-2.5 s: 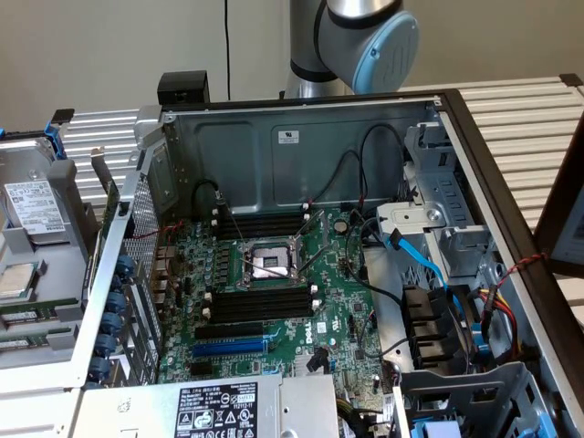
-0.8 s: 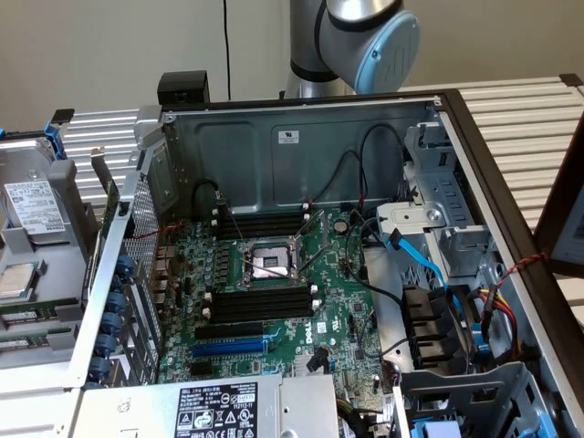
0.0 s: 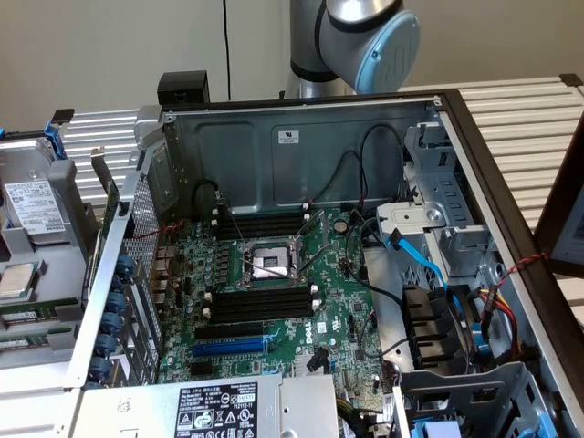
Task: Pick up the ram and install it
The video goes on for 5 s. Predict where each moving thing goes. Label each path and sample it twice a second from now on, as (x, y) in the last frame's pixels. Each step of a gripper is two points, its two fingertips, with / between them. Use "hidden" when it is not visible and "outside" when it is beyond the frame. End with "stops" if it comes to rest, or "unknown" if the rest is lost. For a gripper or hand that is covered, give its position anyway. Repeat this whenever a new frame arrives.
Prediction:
black robot gripper: outside outside (7, 295)/(16, 272) (9, 300)/(18, 277) (10, 306)/(21, 283) (11, 311)/(22, 289) (13, 318)/(24, 295) (17, 325)/(28, 303) (21, 331)/(31, 310) (24, 339)/(33, 316) (26, 342)/(34, 319)

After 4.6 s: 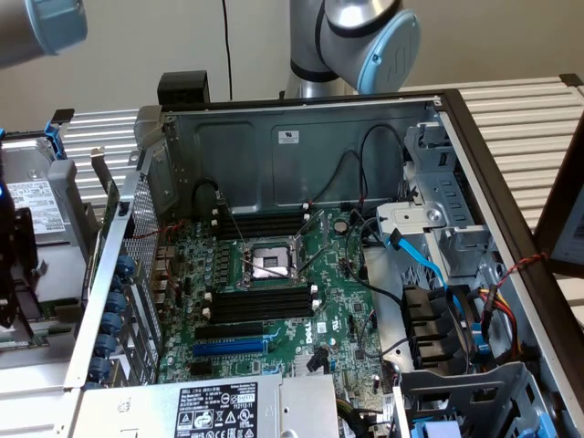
green RAM stick: (18, 342) (18, 342) (18, 342) (18, 342) (18, 342) (18, 342) (18, 341) (13, 330) (7, 318) (3, 303) (0, 287)
black robot gripper: (25, 340)/(34, 318) (26, 342)/(35, 319) (27, 344)/(36, 321) (28, 345)/(37, 322) (29, 347)/(37, 324) (30, 345)/(36, 329) (31, 341)/(34, 336) (26, 331)/(29, 326) (20, 319)/(22, 313) (11, 303)/(14, 298) (3, 287)/(5, 282)

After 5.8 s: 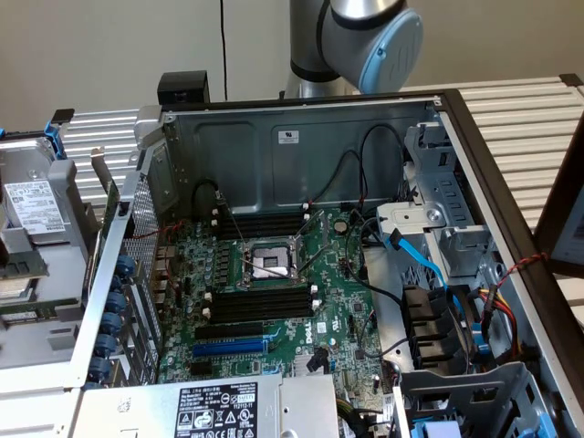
green RAM stick: (0, 268) (0, 253) (2, 237) (7, 220) (12, 202) (20, 187) (45, 184) (69, 181) (94, 179) (120, 176) (145, 174)
black robot gripper: (0, 266)/(0, 261) (2, 253)/(4, 247) (7, 237)/(10, 232) (16, 220)/(18, 214) (24, 202)/(27, 197) (36, 187)/(38, 182) (61, 184)/(64, 178) (86, 181)/(89, 175) (111, 178)/(114, 172) (137, 175)/(139, 170) (162, 174)/(164, 168)

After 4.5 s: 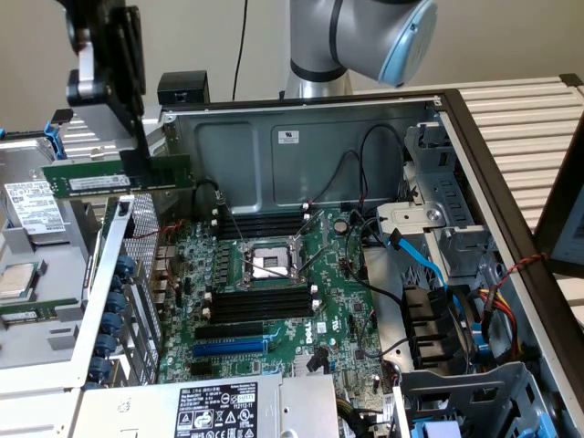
green RAM stick: (120, 176) (145, 174) (172, 172) (200, 169) (215, 158) (225, 147) (229, 140) (232, 146) (236, 154) (239, 164) (243, 168)
black robot gripper: (137, 175)/(139, 170) (162, 174)/(164, 168) (190, 172)/(191, 166) (218, 169)/(219, 163) (232, 158)/(233, 152) (242, 147)/(242, 142) (245, 139)/(246, 133) (249, 146)/(250, 140) (252, 153)/(253, 148) (255, 162)/(256, 157) (259, 167)/(260, 162)

